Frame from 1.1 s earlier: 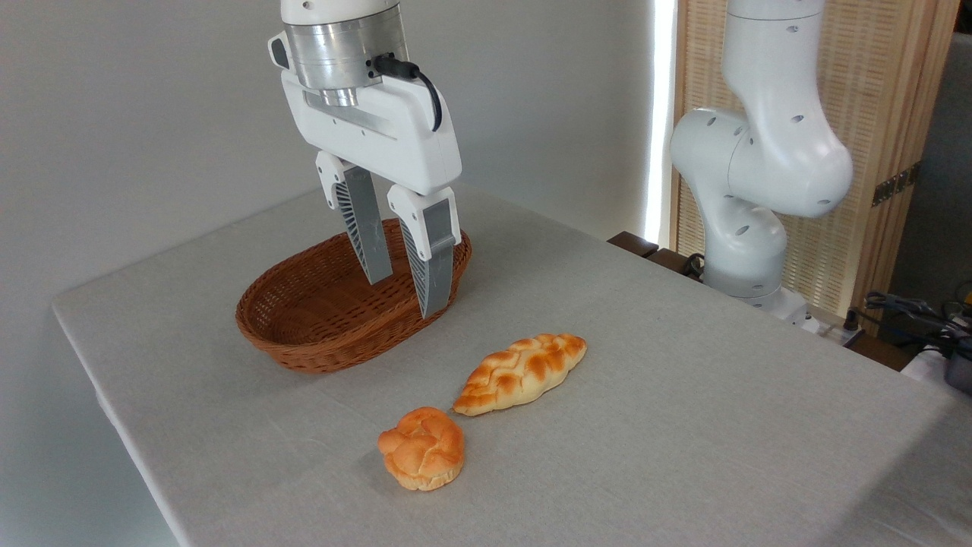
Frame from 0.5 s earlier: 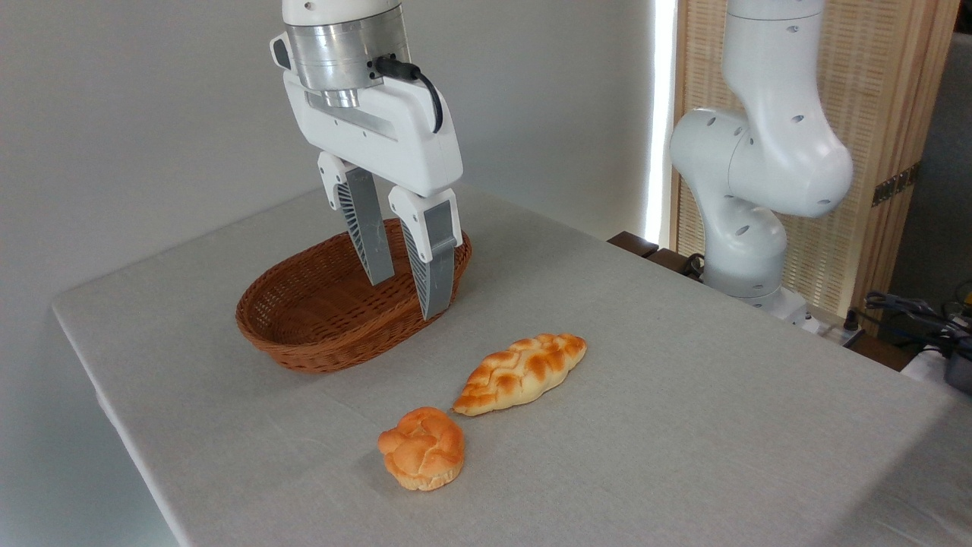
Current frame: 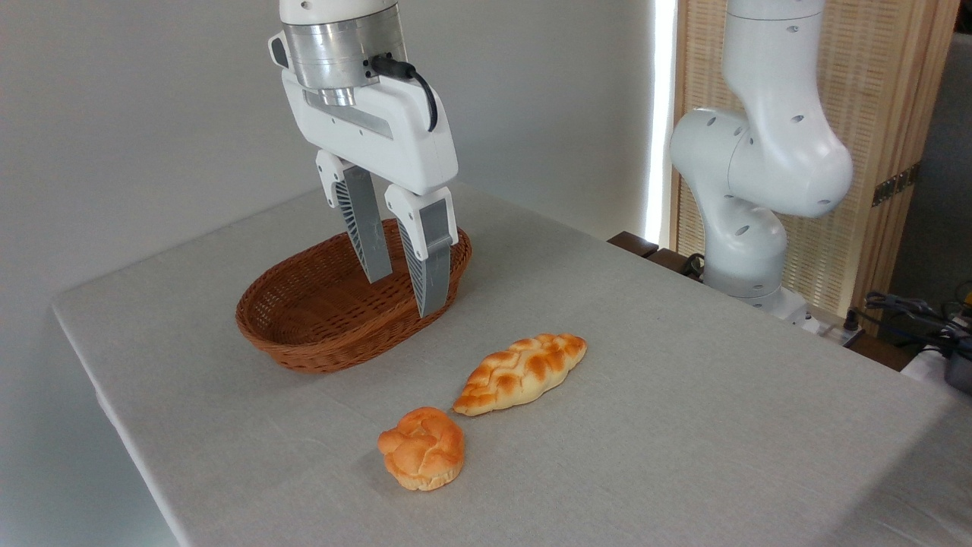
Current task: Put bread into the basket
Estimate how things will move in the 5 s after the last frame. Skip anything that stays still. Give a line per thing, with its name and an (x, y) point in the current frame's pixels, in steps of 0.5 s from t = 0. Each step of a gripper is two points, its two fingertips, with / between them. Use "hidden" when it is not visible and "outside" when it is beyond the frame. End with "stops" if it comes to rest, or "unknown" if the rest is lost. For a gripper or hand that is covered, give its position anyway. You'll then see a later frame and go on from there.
long braided bread: (521, 374) (521, 374) (521, 374) (521, 374) (521, 374) (520, 373) (517, 366) (470, 345) (359, 306) (317, 304) (320, 316)
robot gripper: (380, 278)/(431, 313) (384, 277)/(433, 311) (461, 311)/(505, 349) (509, 337)/(548, 377) (512, 350)/(548, 387) (514, 357)/(548, 391) (516, 354)/(541, 379) (472, 334)/(489, 350) (362, 296)/(378, 311) (312, 281)/(336, 302) (319, 276)/(353, 304)

